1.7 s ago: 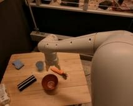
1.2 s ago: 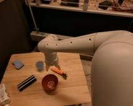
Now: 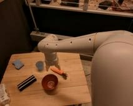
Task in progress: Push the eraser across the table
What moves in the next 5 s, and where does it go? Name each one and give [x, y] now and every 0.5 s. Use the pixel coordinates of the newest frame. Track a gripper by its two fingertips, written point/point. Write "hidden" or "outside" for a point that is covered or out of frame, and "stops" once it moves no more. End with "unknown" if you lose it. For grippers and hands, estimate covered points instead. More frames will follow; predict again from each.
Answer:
robot's right gripper: [47, 69]/[60, 68] [47, 69]/[60, 68] [47, 69]/[60, 68] [47, 69]/[60, 68] [47, 69]/[60, 68] [45, 69]/[58, 67] [36, 69]/[49, 65] [27, 69]/[40, 64] [21, 71]/[34, 65] [19, 75]/[31, 68] [18, 79]/[29, 71]

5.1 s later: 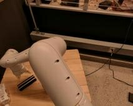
black eraser with white stripes: [27, 83] [27, 83] [27, 83] [28, 84] [34, 87] [36, 89] [37, 90] [38, 91] stops
red-brown bowl: hidden hidden hidden hidden [51, 82] [53, 83] [55, 84] [56, 84] stops
robot's right gripper: [18, 80]/[29, 72] [16, 83]/[27, 74] [16, 82]/[27, 74] [20, 82]/[30, 74] [31, 87]/[42, 80] [35, 83]/[47, 78] [37, 79]/[48, 74] [44, 77]/[47, 74] [43, 80]/[44, 79] [44, 80]/[45, 79] [45, 80]/[46, 79]

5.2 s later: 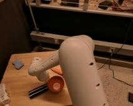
black eraser with white stripes: [38, 91] [38, 92] [36, 93] [36, 93] [36, 93] [36, 93] [36, 94] [36, 97] [35, 99] stops
robot's right gripper: [46, 80]/[46, 80] [44, 85]/[44, 84] [34, 87]/[34, 87] [36, 82]/[37, 81] [39, 84]/[39, 83] [35, 86]/[36, 85] [36, 88]/[37, 87] [37, 92]/[38, 92] [34, 92]/[35, 92] [40, 84]/[41, 84] [40, 82]/[40, 81]

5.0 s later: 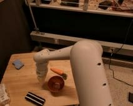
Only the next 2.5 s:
robot's right gripper: [40, 82]/[40, 81] [35, 85]/[36, 84] [33, 88]/[34, 87] [33, 89]/[34, 88] [35, 91]/[35, 90] [34, 95]/[34, 94]

